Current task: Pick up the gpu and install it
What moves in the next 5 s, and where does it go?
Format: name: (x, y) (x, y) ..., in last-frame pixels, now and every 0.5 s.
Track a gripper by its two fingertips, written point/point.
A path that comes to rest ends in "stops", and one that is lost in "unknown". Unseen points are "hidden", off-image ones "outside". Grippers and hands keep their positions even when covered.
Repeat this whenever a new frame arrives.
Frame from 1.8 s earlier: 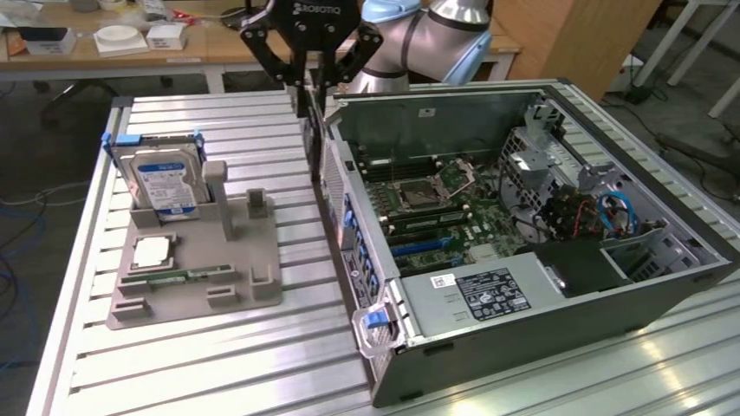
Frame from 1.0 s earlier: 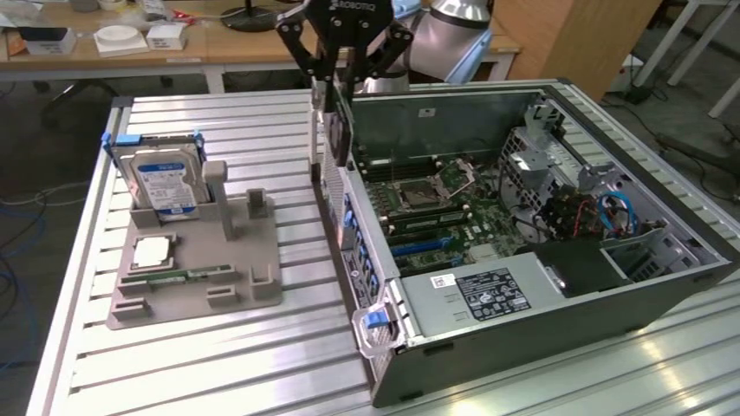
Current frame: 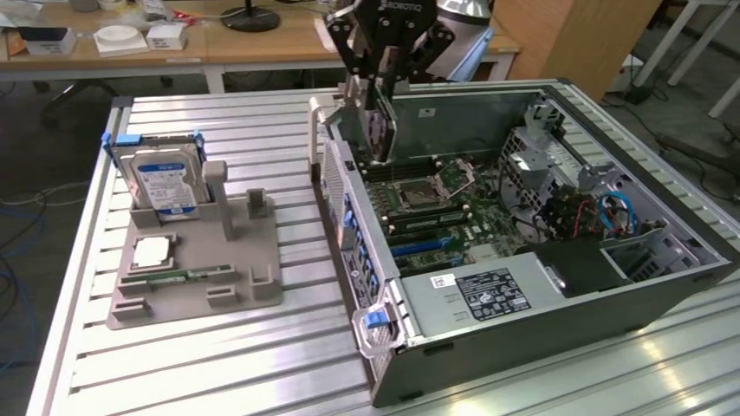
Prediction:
graphics card: (376, 118) (397, 116) (414, 114) (431, 112) (449, 111) (460, 110) (471, 110) stops
gripper: (381, 105)/(367, 105) (401, 104)/(387, 104) (419, 102)/(405, 103) (436, 101)/(423, 102) (452, 100)/(439, 100) (469, 98)/(456, 99) (479, 98)/(467, 98) stops

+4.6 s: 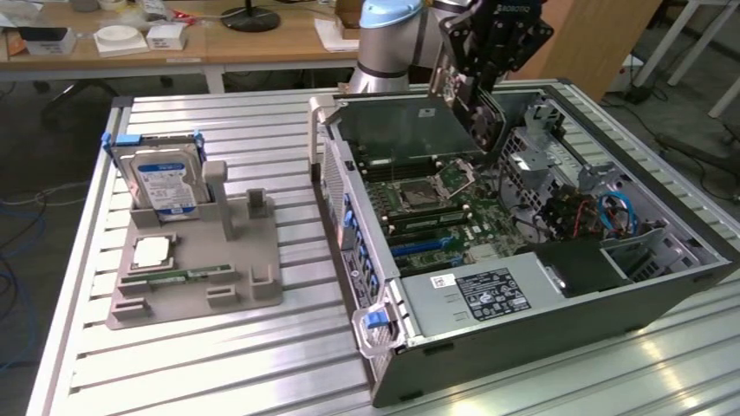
graphics card: (471, 109) (468, 108) (466, 108) (463, 108) (461, 108) (459, 108) (458, 108) (456, 110) (455, 114) (455, 117) (454, 121)
gripper: (478, 97)/(466, 98) (478, 97)/(466, 99) (477, 97)/(466, 100) (475, 99)/(466, 102) (474, 99)/(466, 103) (474, 100)/(465, 104) (472, 102)/(465, 107) (471, 104)/(464, 110) (470, 107)/(465, 112) (468, 110)/(464, 116) (469, 114)/(465, 120)

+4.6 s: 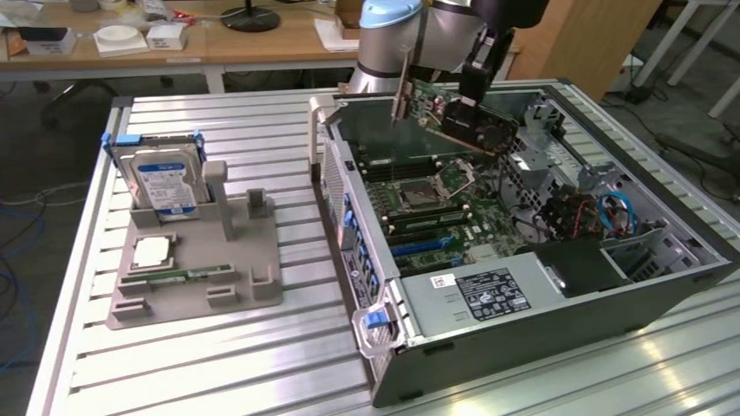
graphics card: (454, 118) (454, 122) (454, 127) (454, 131) (453, 135) (452, 140) (451, 145) (450, 149) (449, 157) (448, 162) (446, 169)
gripper: (468, 110)/(464, 117) (469, 115)/(466, 121) (471, 120)/(468, 127) (469, 125)/(467, 132) (468, 129)/(467, 136) (466, 133)/(466, 141) (464, 138)/(465, 145) (462, 143)/(464, 151) (461, 149)/(463, 157) (459, 154)/(462, 162) (457, 158)/(461, 166)

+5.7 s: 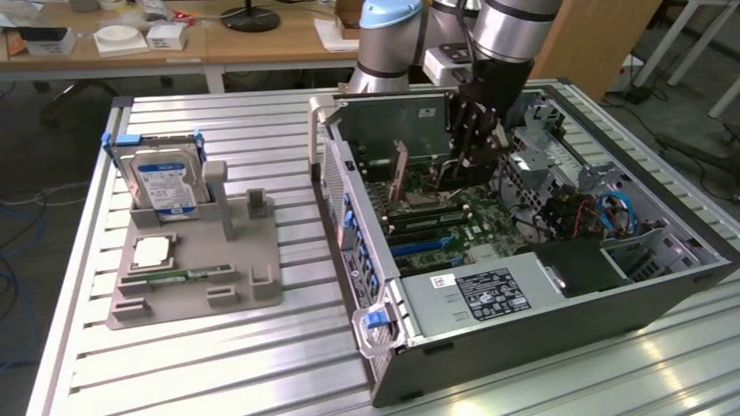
graphics card: (445, 176) (446, 181) (448, 187) (450, 192) (450, 196) (449, 199) (447, 201) (445, 203) (440, 206) (435, 210) (434, 212)
gripper: (455, 164)/(460, 172) (456, 170)/(462, 178) (459, 176)/(465, 184) (461, 182)/(466, 190) (462, 185)/(467, 193) (462, 187)/(467, 196) (462, 188)/(467, 197) (457, 191)/(462, 200) (450, 195)/(454, 204) (445, 199)/(449, 208) (445, 200)/(450, 209)

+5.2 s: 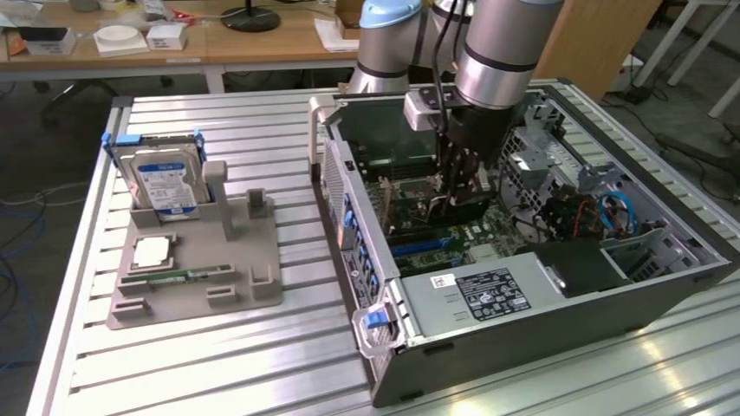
graphics card: (434, 213) (433, 216) (432, 220) (431, 224) (428, 227) (424, 229) (423, 231) stops
gripper: (445, 201)/(450, 209) (447, 204)/(451, 213) (447, 208)/(451, 217) (441, 211)/(446, 220) (435, 213)/(439, 223) (432, 216)/(437, 225) (431, 218)/(435, 227) (429, 220)/(433, 229) stops

